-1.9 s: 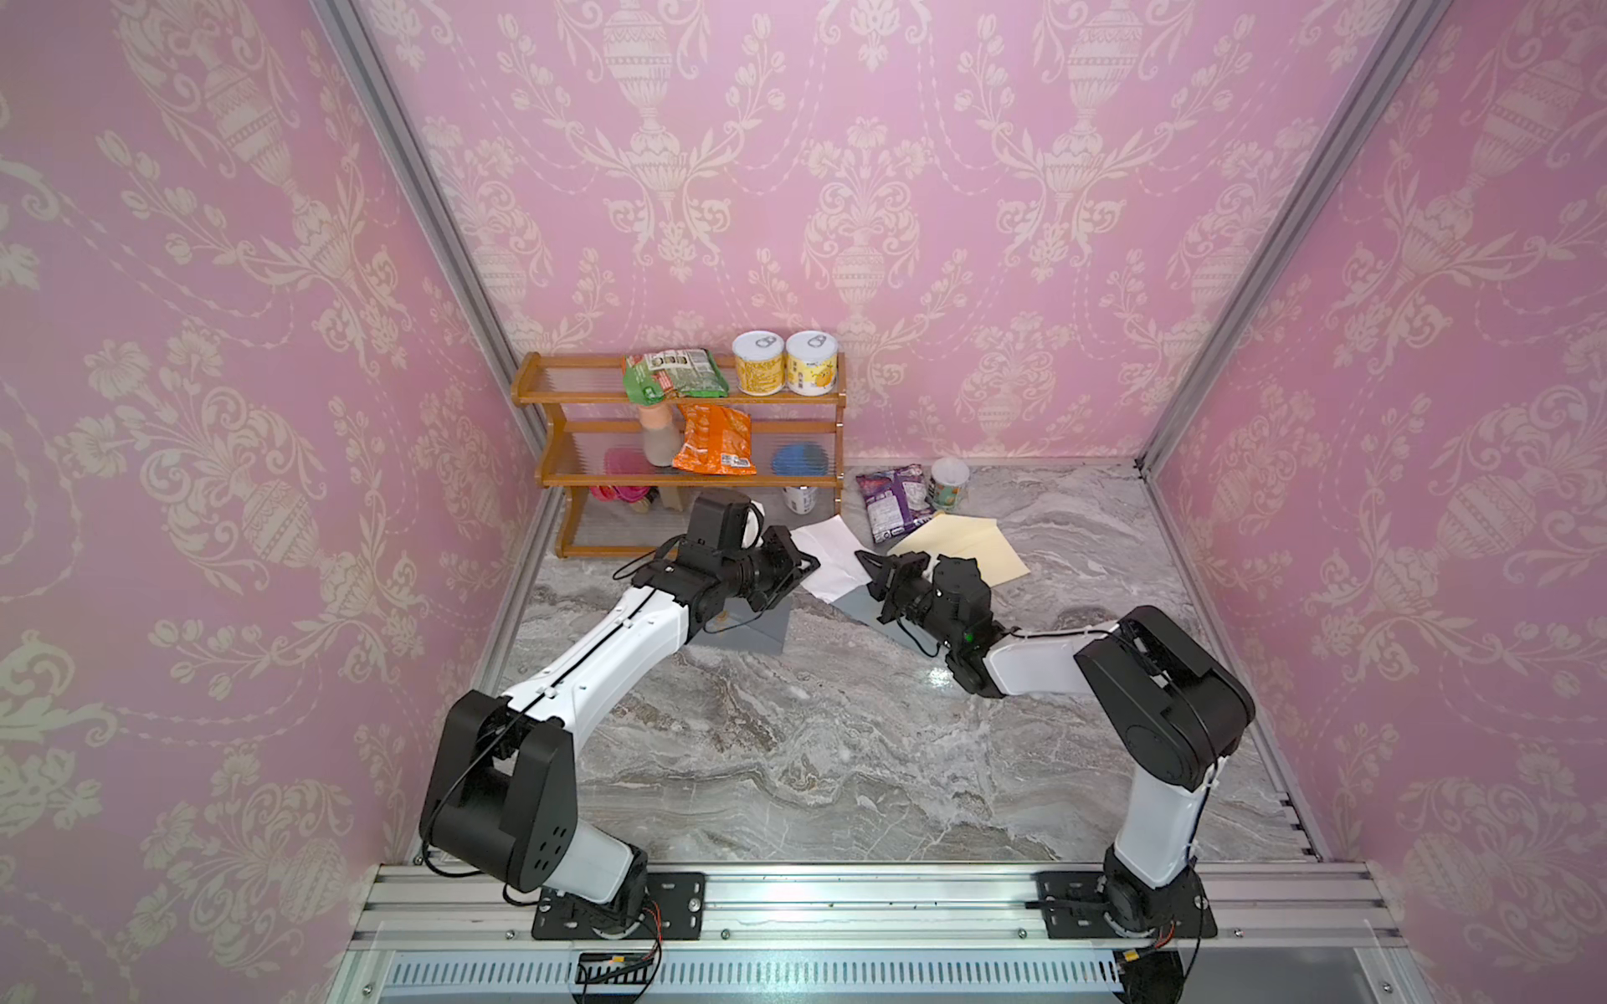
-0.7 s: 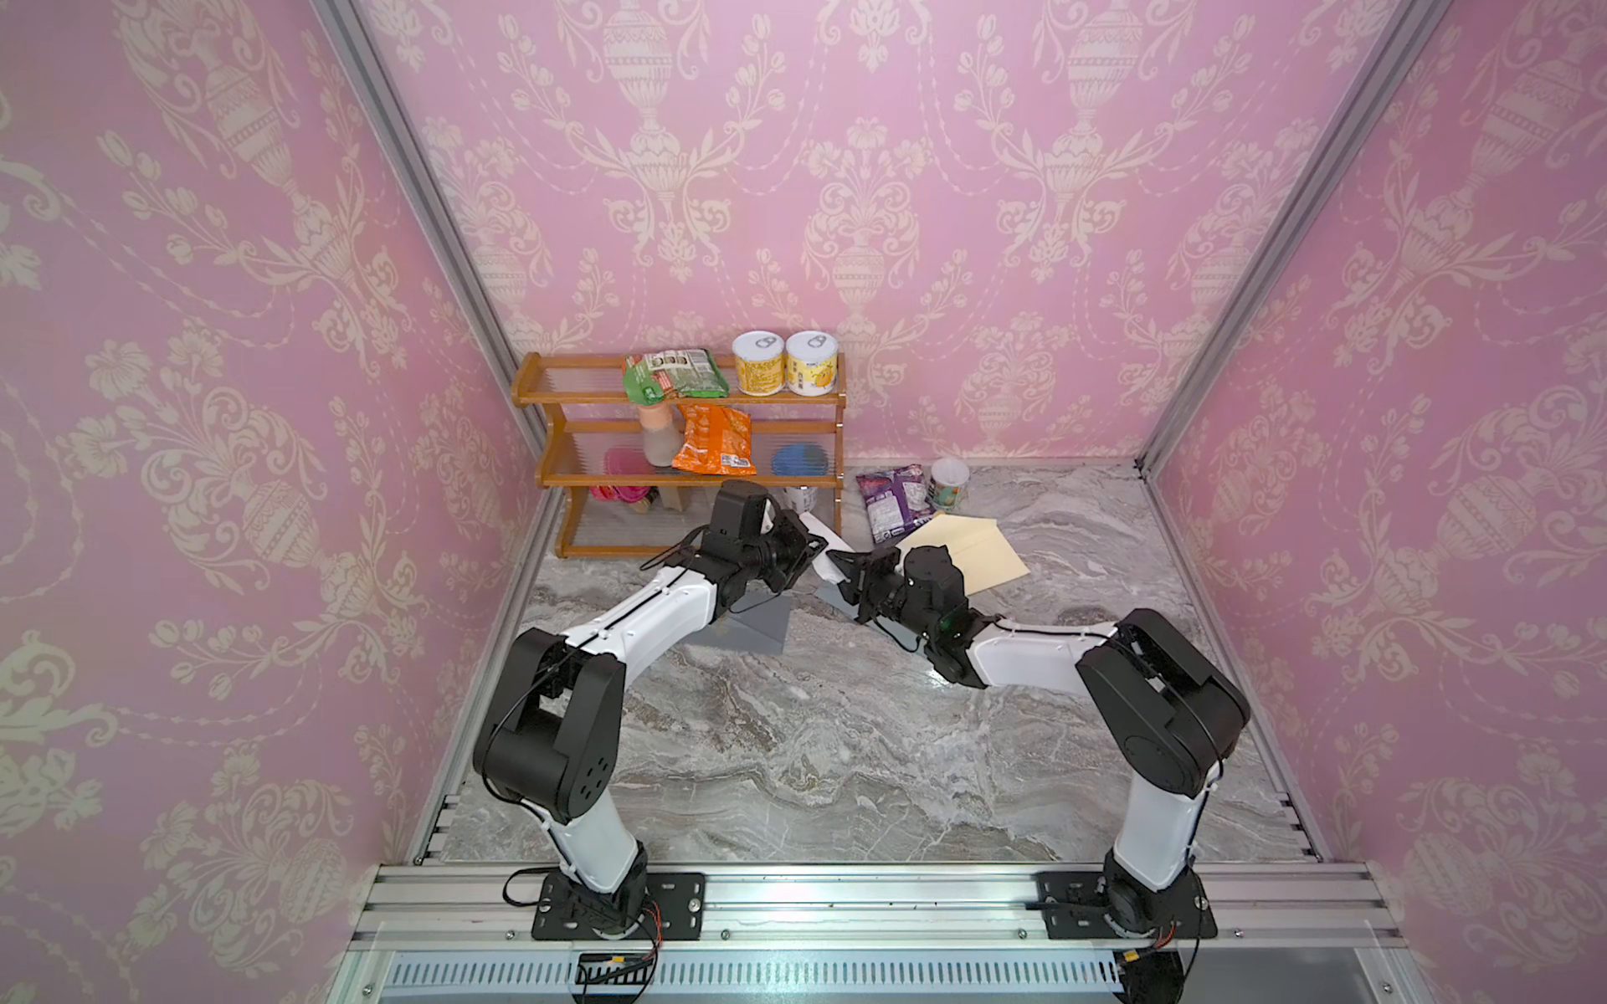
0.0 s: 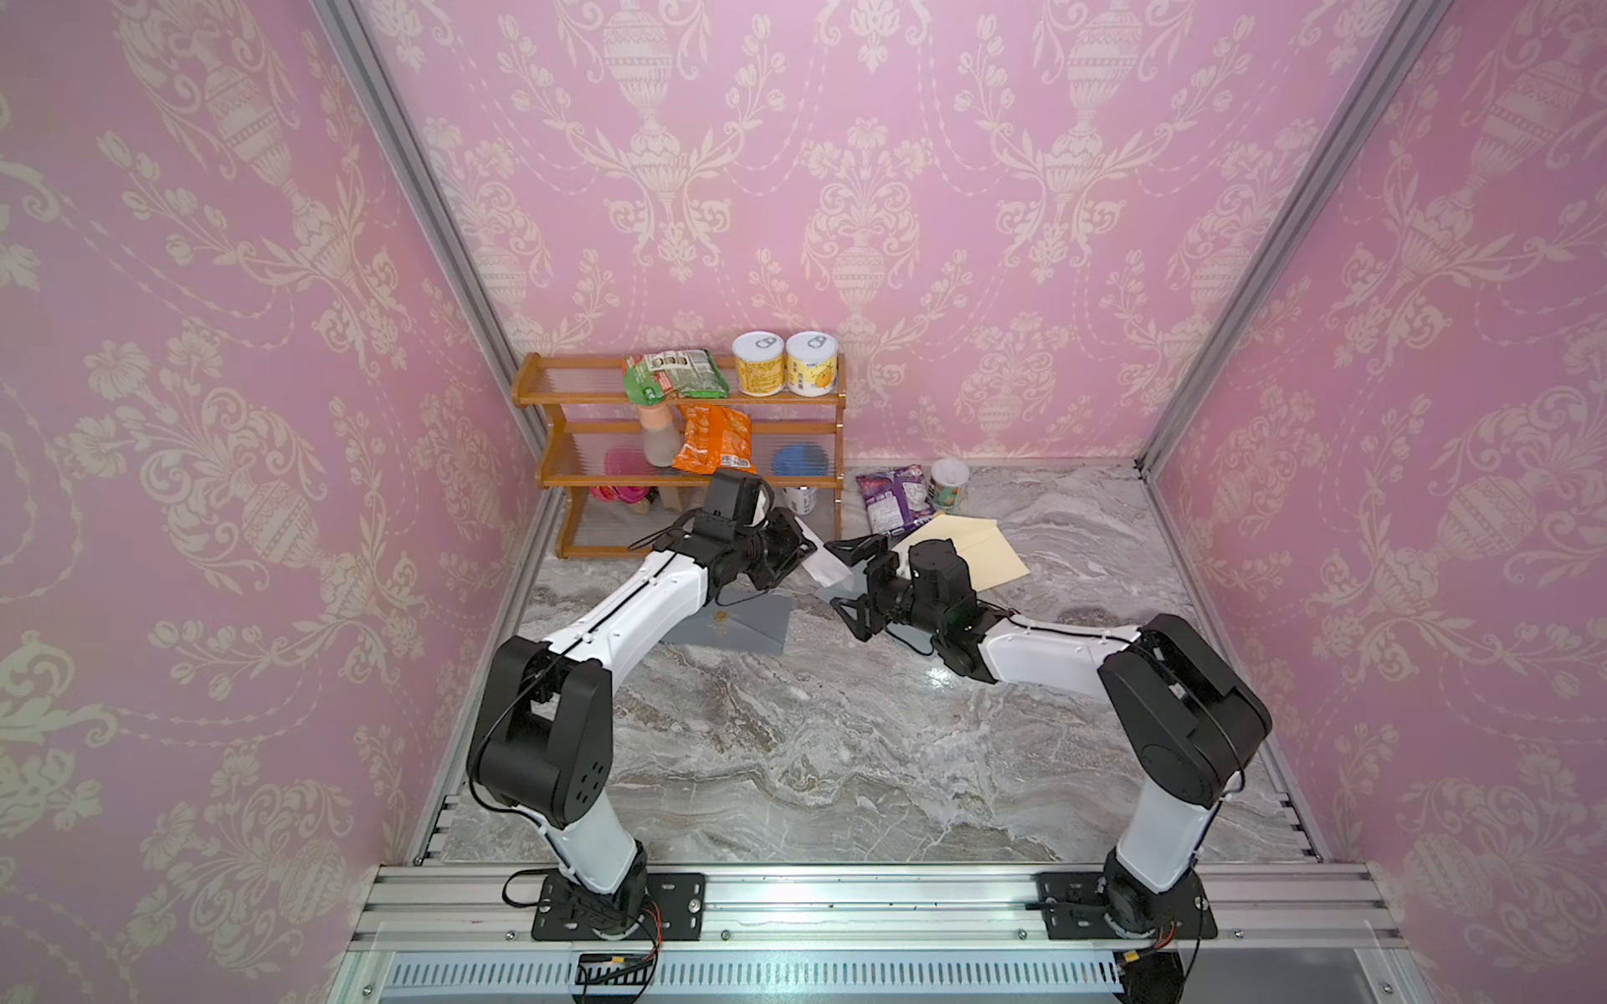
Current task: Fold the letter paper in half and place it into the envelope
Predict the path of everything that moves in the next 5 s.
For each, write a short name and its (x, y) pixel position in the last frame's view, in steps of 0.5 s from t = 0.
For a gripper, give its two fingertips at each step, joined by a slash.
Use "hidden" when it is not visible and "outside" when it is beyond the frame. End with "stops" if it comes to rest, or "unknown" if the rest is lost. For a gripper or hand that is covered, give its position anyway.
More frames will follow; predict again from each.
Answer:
robot's left gripper: (814, 547)/(814, 547) (803, 571)/(803, 571) (808, 568)/(808, 568) (819, 551)/(819, 551) (822, 550)/(822, 549) (811, 573)/(830, 547) (771, 568)/(812, 530) (791, 563)/(825, 528) (805, 553)/(820, 536) (809, 543)/(809, 542) (793, 552)/(793, 552)
robot's right gripper: (827, 544)/(831, 598) (835, 565)/(865, 607) (820, 561)/(845, 600) (821, 568)/(833, 599) (826, 563)/(829, 582) (834, 573)/(834, 574) (860, 571)/(860, 571) (843, 570)/(843, 570) (836, 565)/(836, 566) (834, 542)/(838, 590) (818, 539)/(813, 583)

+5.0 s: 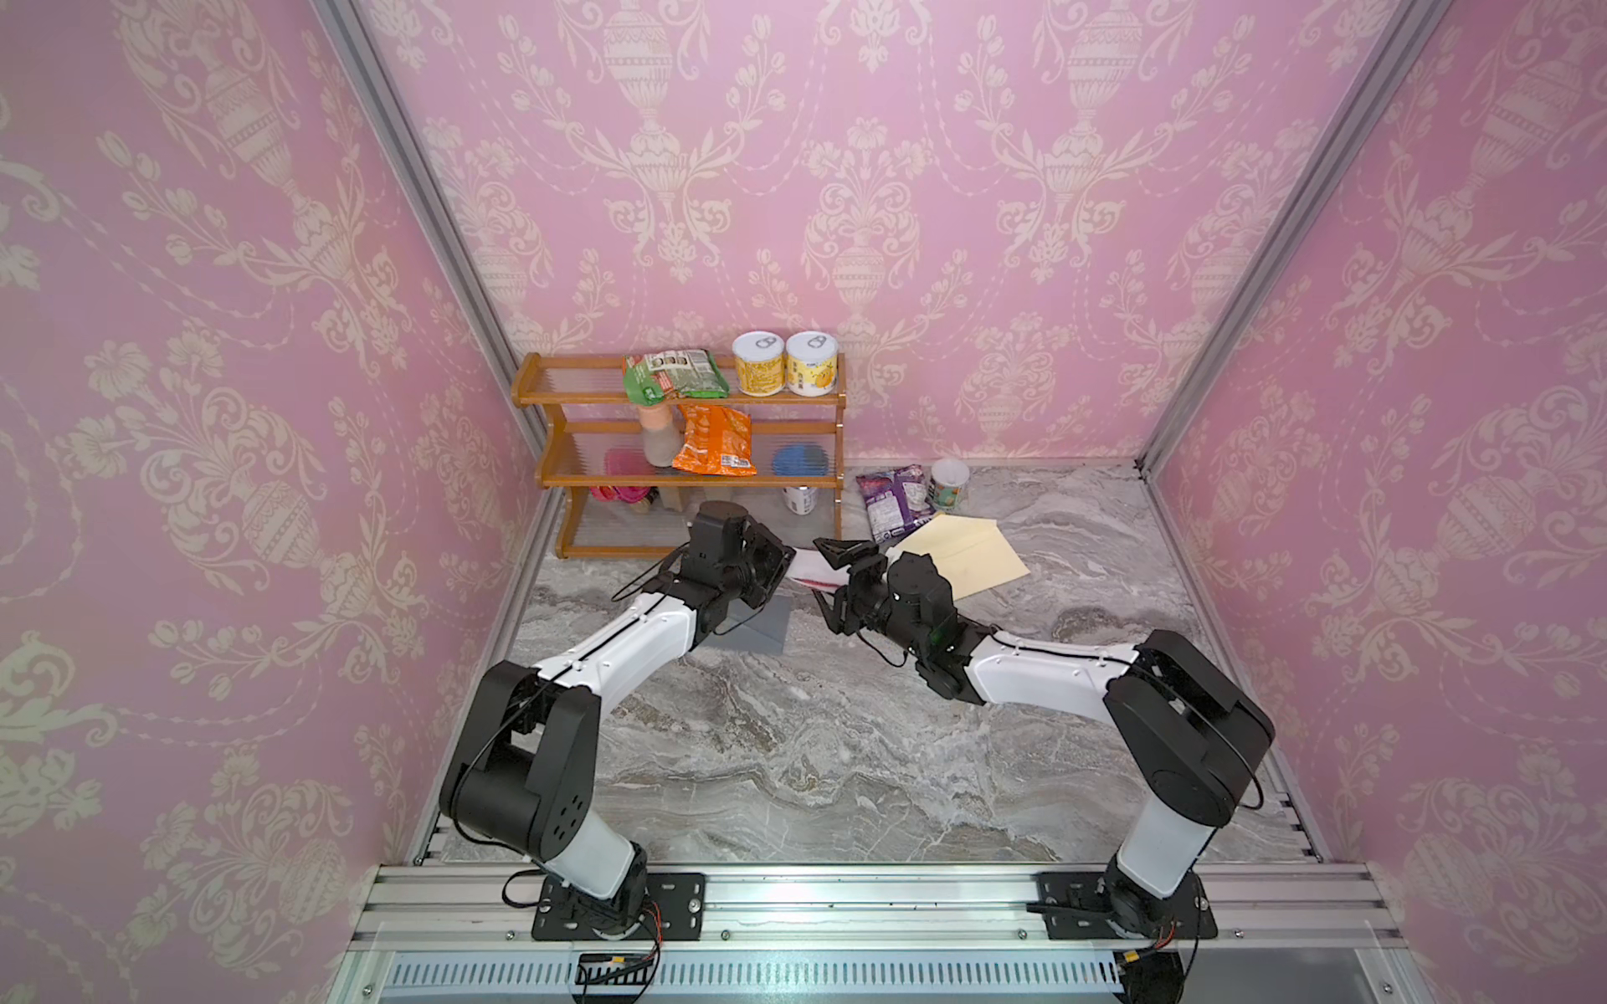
pale pink letter paper: (813, 570) (820, 559) (815, 558) (809, 559) (808, 559) (796, 565) (799, 557) (805, 558) (857, 560) (945, 573) (999, 605)
robot's left gripper: (793, 552)/(793, 552) (779, 566)/(795, 534) (751, 580)/(787, 538) (787, 570)/(806, 550) (796, 547)/(796, 547) (783, 557)/(783, 557) (783, 553)/(783, 553) (790, 554)/(790, 554) (783, 556)/(818, 516) (800, 546)/(851, 529) (865, 526)/(912, 523)
robot's right gripper: (818, 539)/(813, 583) (823, 554)/(823, 555) (837, 539)/(837, 540) (817, 552)/(817, 553) (809, 514)/(805, 568) (794, 544)/(792, 564) (796, 550)/(795, 559) (798, 551)/(798, 557) (850, 559)/(850, 559) (953, 574)/(954, 575) (1007, 608)/(1007, 608)

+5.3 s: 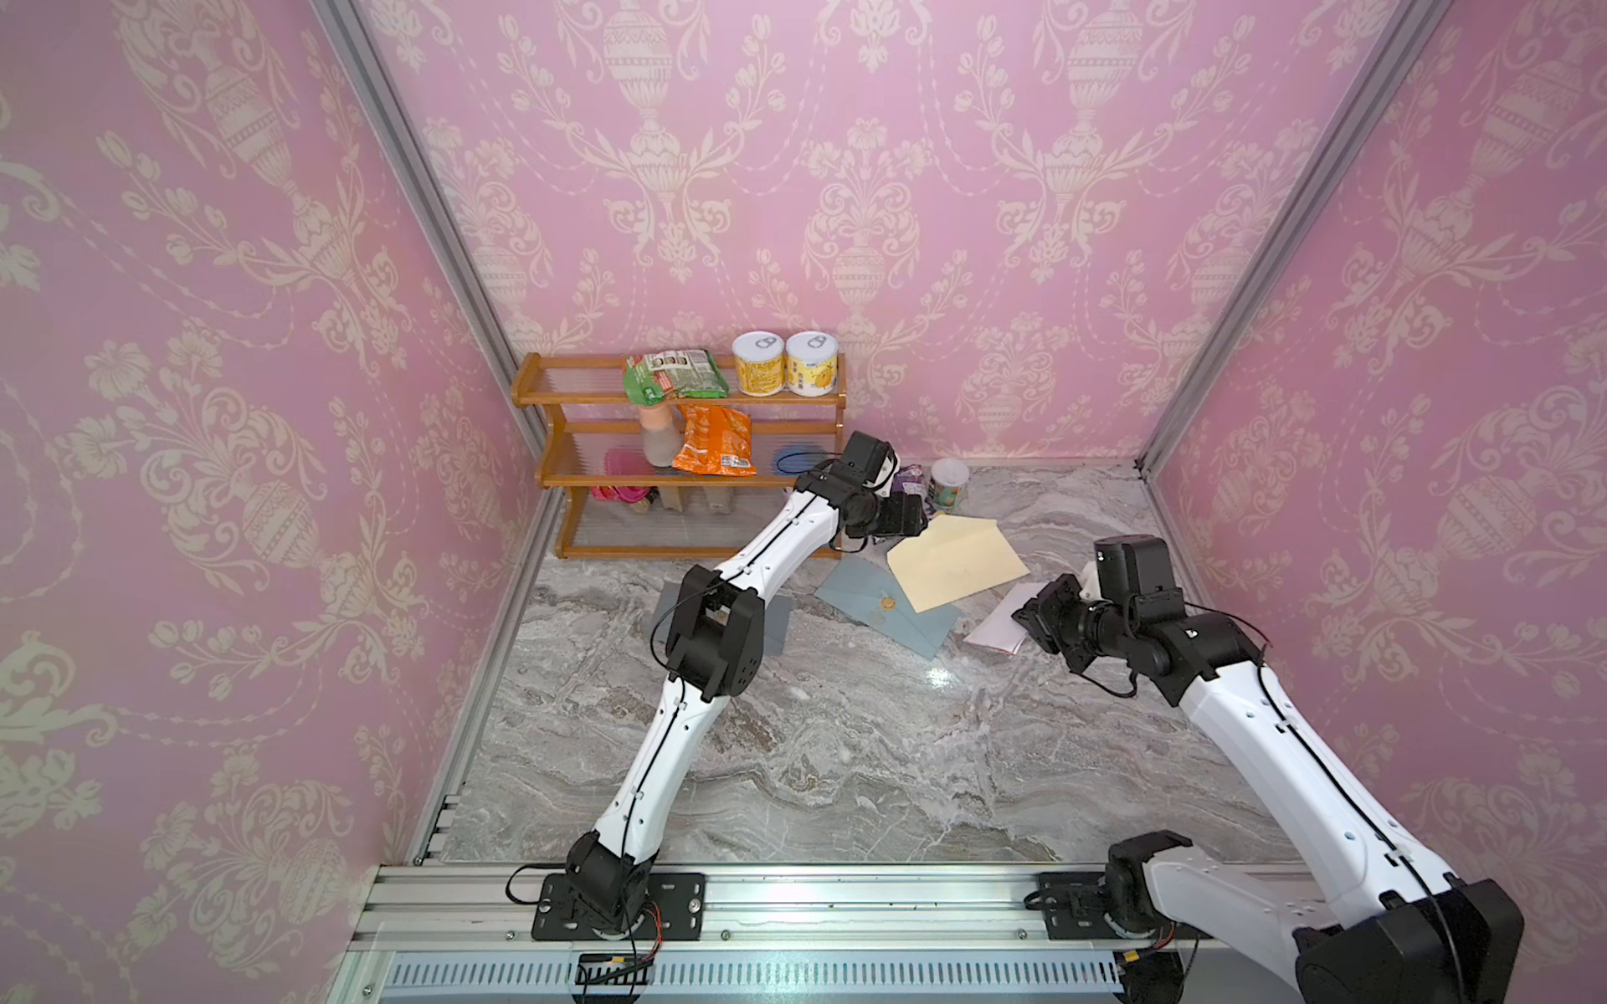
pale pink letter paper: (1009, 617) (1018, 616) (1022, 620) (1023, 622) (1029, 622) (1017, 619) (977, 612) (925, 607) (876, 605) (854, 613) (837, 622)
cream envelope: (954, 562) (955, 562) (961, 563) (972, 568) (987, 570) (973, 577) (919, 593) (872, 625) (848, 644) (838, 648) (824, 645)
robot's left gripper: (884, 525)/(925, 522) (897, 540)/(938, 536) (902, 547)/(939, 544) (917, 552)/(933, 551) (938, 565)/(939, 565) (946, 557)/(946, 557) (898, 583)/(898, 582) (841, 620)/(842, 620) (821, 635)/(821, 635) stops
robot's right gripper: (1015, 614)/(1015, 615) (1023, 612)/(1024, 612) (1028, 619)/(1028, 619) (1030, 620)/(1030, 620) (1037, 618)/(1037, 619) (1033, 618)/(1033, 619) (978, 599)/(979, 600) (926, 601)/(926, 601) (872, 593)/(873, 593) (853, 599)/(854, 600) (840, 615)/(841, 616)

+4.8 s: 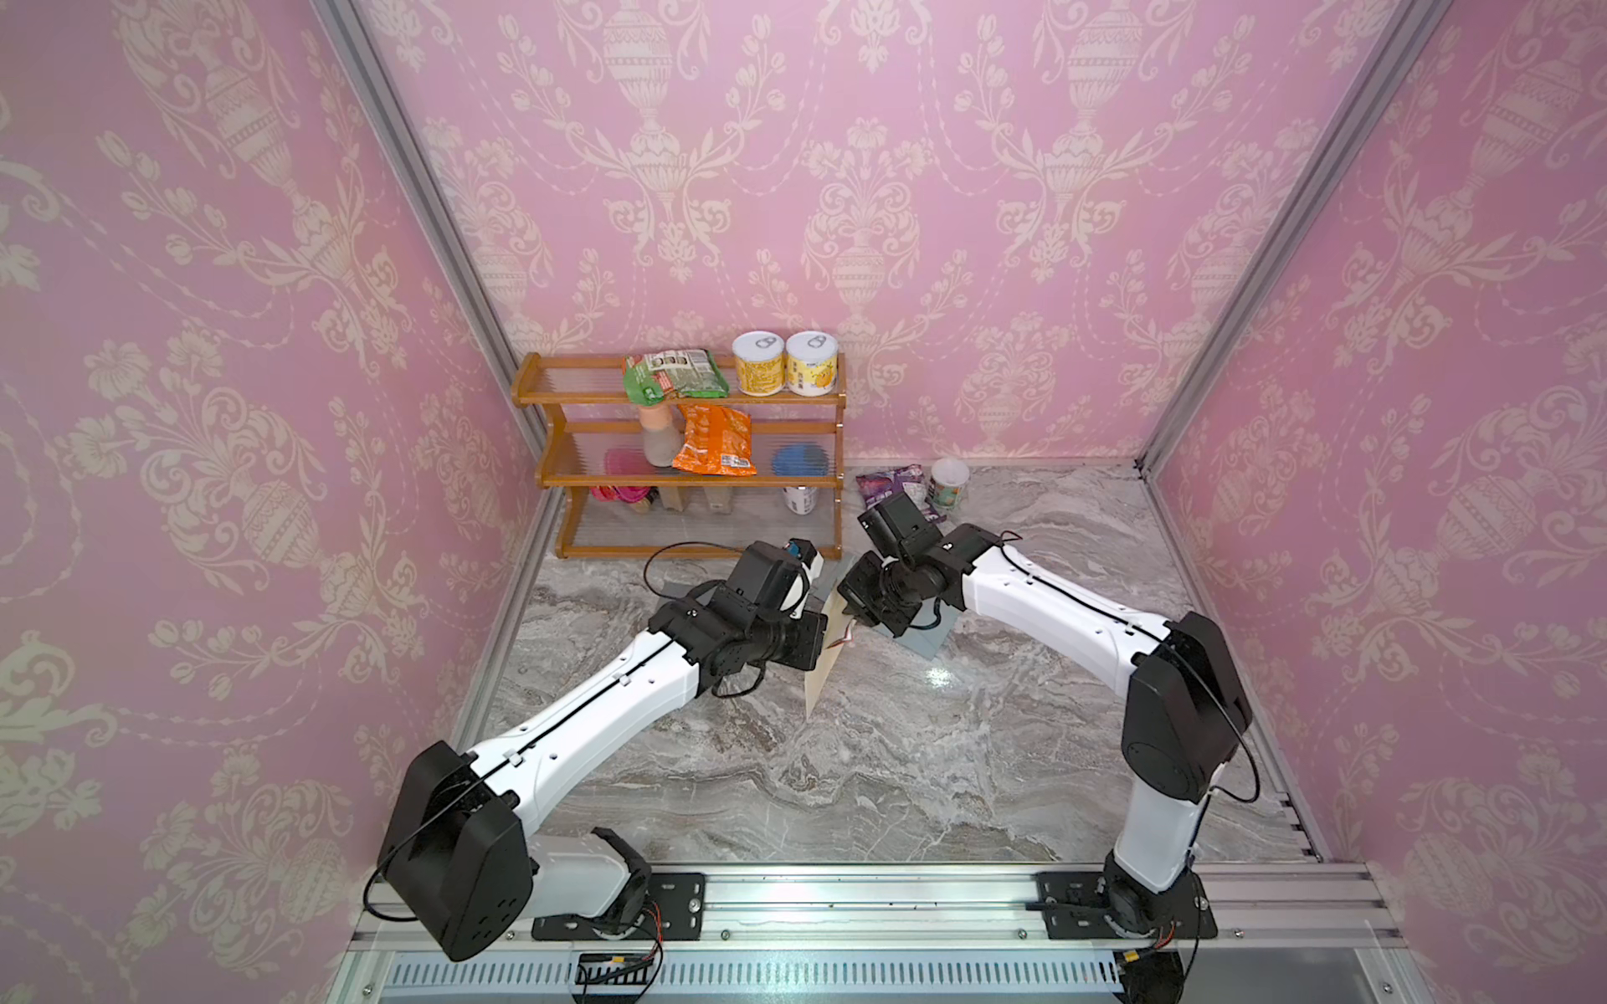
robot's right gripper: (845, 611)/(846, 611) (831, 620)/(831, 621) (825, 612)/(840, 628) (833, 614)/(840, 622) (838, 621)/(838, 621) (825, 620)/(836, 631) (825, 596)/(869, 643) (815, 597)/(858, 641) (816, 616)/(859, 659) (827, 629)/(878, 665) (824, 614)/(877, 647)

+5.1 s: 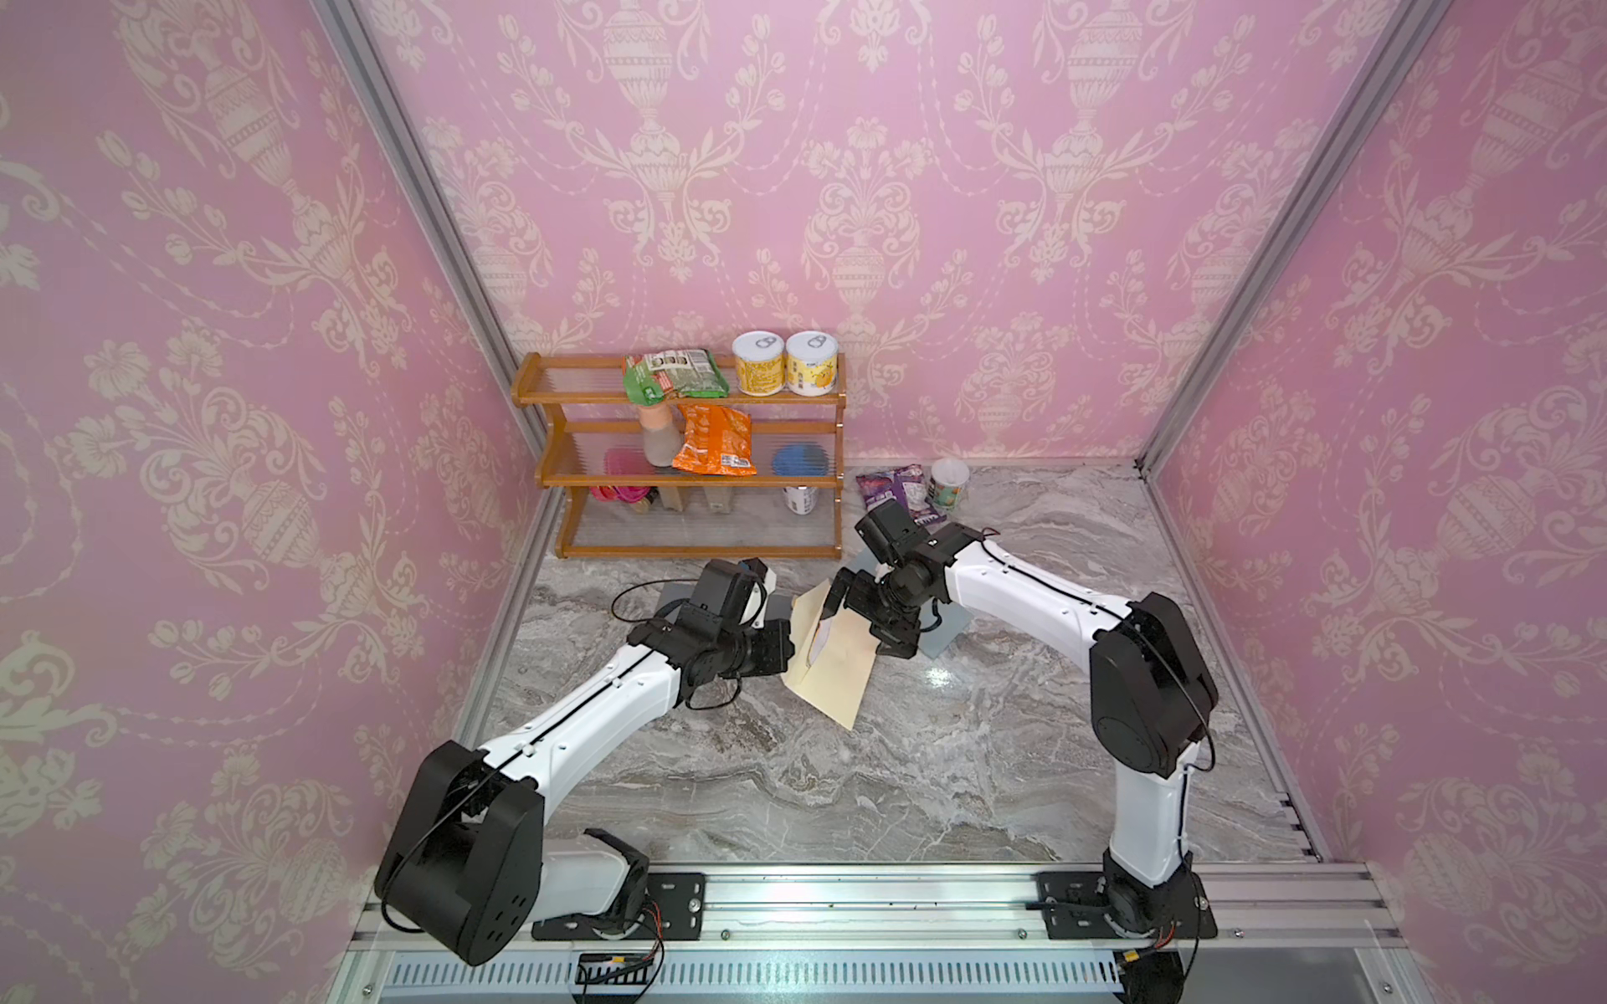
robot's left gripper: (793, 651)/(793, 651) (796, 648)/(796, 648) (794, 654)/(794, 654) (790, 648)/(790, 648) (778, 685)/(778, 684) (733, 690)/(790, 665) (726, 666)/(727, 665) (773, 659)/(774, 659) (805, 653)/(806, 653) (815, 672)/(816, 672) (815, 672)/(816, 672)
robot's right gripper: (823, 617)/(876, 650) (814, 616)/(868, 646) (823, 632)/(878, 656) (822, 620)/(880, 643) (837, 626)/(896, 647) (857, 652)/(869, 656) (866, 678)/(867, 679) (851, 677)/(852, 677) (841, 672)/(842, 672) (843, 665)/(843, 666) (823, 646)/(824, 646)

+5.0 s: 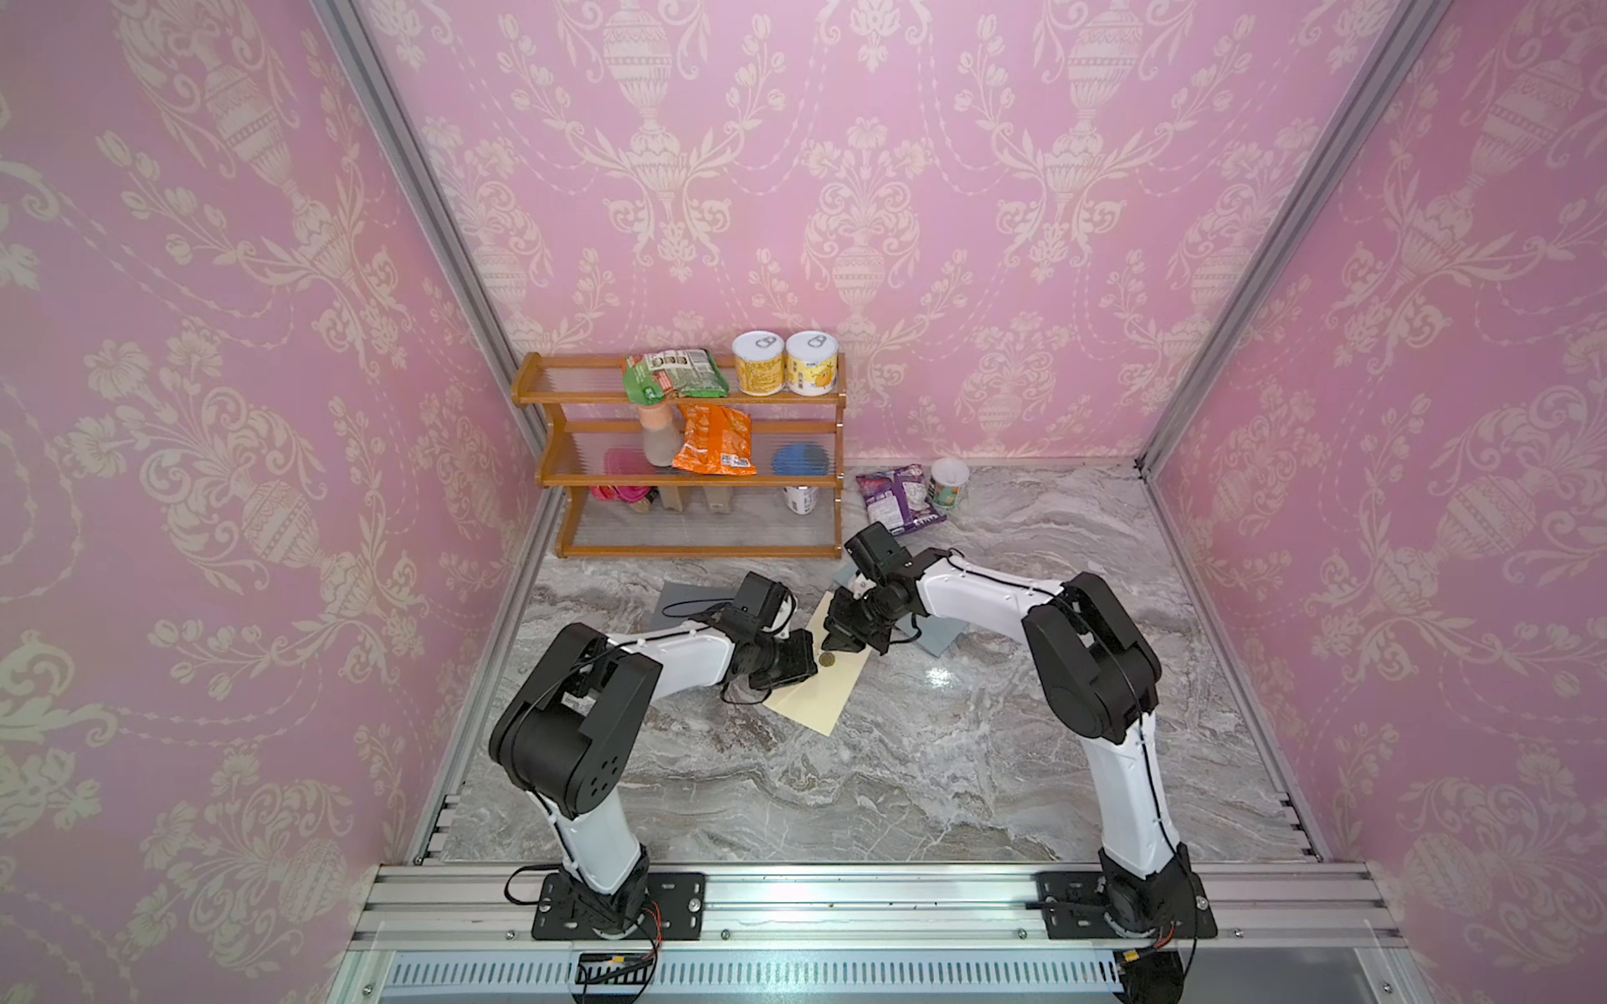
robot's right gripper: (823, 646)/(824, 646) (851, 658)/(851, 658) stops

